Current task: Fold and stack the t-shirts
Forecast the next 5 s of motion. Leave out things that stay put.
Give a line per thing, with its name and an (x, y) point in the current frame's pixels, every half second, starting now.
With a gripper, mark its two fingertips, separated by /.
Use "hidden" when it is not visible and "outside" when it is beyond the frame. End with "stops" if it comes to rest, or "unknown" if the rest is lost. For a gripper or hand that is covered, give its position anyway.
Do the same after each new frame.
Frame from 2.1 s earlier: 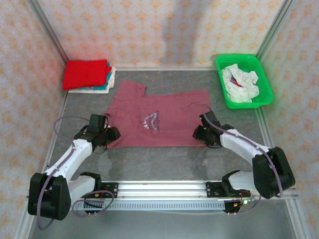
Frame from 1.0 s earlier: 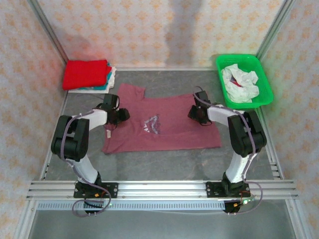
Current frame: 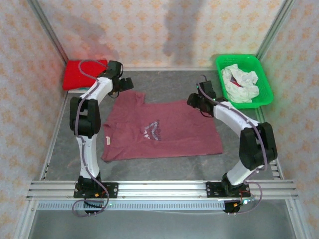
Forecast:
maroon t-shirt: (160, 128) (160, 128) (160, 128) (160, 128) (160, 128) (160, 128) (160, 128) (159, 123) (159, 121) (159, 120) (159, 114)
robot's left gripper: (115, 90)/(129, 86) (116, 91)/(128, 87) (121, 90)/(124, 89) (122, 88)/(122, 88) (121, 84)/(121, 84) (121, 86)/(121, 86) (121, 85)/(121, 85) (121, 74)/(121, 74) (122, 76)/(122, 76) (122, 78)/(122, 78) (118, 76)/(118, 76)
robot's right gripper: (191, 100)/(199, 104) (195, 105)/(203, 107) (196, 104)/(204, 107) (196, 97)/(204, 99) (199, 94)/(207, 96) (198, 92)/(206, 94) (201, 94)/(203, 95) (205, 93)/(205, 93) (204, 90)/(210, 93) (205, 96)/(209, 97) (206, 87)/(206, 87)

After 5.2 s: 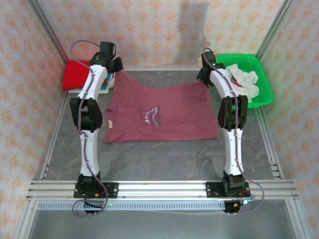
maroon t-shirt: (159, 111) (160, 112) (161, 115) (161, 117) (161, 118) stops
robot's left gripper: (117, 67)/(117, 67) (118, 82)/(118, 82) (111, 85)/(111, 85) (109, 93)/(109, 93) (107, 98)/(107, 98) (102, 107)/(108, 106) (115, 105)/(124, 105) (123, 104)/(131, 104) (127, 108)/(127, 108) (129, 116)/(131, 116) (123, 113)/(131, 114)
robot's right gripper: (205, 81)/(205, 81) (206, 92)/(206, 92) (209, 90)/(209, 90) (211, 94)/(211, 94) (213, 98)/(213, 98) (213, 104)/(218, 106) (201, 105)/(207, 108) (200, 107)/(205, 110) (200, 107)/(206, 110) (200, 109)/(206, 111) (203, 108)/(209, 111)

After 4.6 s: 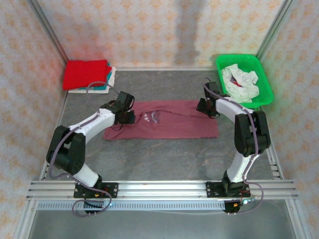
robot's left gripper: (128, 118)/(130, 118) (127, 112)/(134, 112) (134, 116)/(134, 116) (139, 123)/(140, 124) (132, 113)/(140, 113) (127, 115)/(135, 114) (131, 119)/(136, 119) (128, 121)/(128, 121) (126, 120)/(126, 120) (133, 119)/(143, 120) (138, 120)/(138, 120)
robot's right gripper: (200, 109)/(206, 111) (204, 108)/(210, 111) (205, 109)/(211, 112) (204, 108)/(211, 111) (205, 108)/(212, 112) (211, 109)/(218, 113) (208, 106)/(213, 109) (208, 106)/(213, 109) (203, 108)/(209, 111) (167, 103)/(175, 100) (163, 107)/(169, 102)

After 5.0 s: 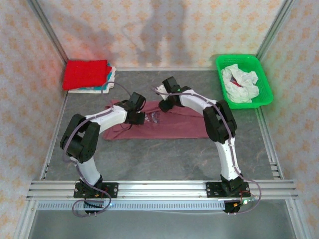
robot's left gripper: (138, 120)/(138, 120) (134, 117)/(134, 117) (135, 124)/(135, 124) (135, 130)/(135, 130) (132, 129)/(132, 129) (127, 127)/(127, 127) stops
robot's right gripper: (163, 107)/(169, 102) (163, 108)/(168, 103) (163, 107)/(168, 102) (160, 99)/(167, 95) (188, 101)/(194, 102) (203, 107)/(208, 110) (202, 115)/(206, 117) (201, 115)/(203, 116) (203, 116)/(203, 116) (204, 115)/(204, 115) (205, 112)/(205, 112)

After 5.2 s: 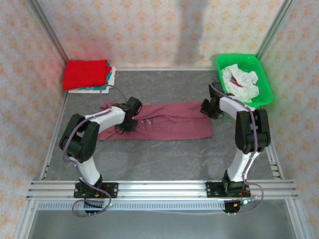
robot's left gripper: (127, 128)/(127, 128) (127, 128)/(127, 128) (127, 128)/(127, 128) (127, 128)/(127, 128) (127, 128)/(127, 128) (127, 128)/(127, 128) (127, 128)/(127, 128) (127, 127)/(127, 127) (125, 123)/(125, 123) (119, 123)/(127, 125) (104, 123)/(111, 121)
robot's right gripper: (203, 112)/(206, 113) (203, 114)/(206, 116) (203, 115)/(205, 116) (204, 115)/(205, 116) (204, 115)/(205, 116) (204, 114)/(204, 114) (206, 111)/(206, 111) (209, 108)/(209, 108) (209, 112)/(209, 112) (208, 113)/(213, 115) (193, 107)/(198, 108)

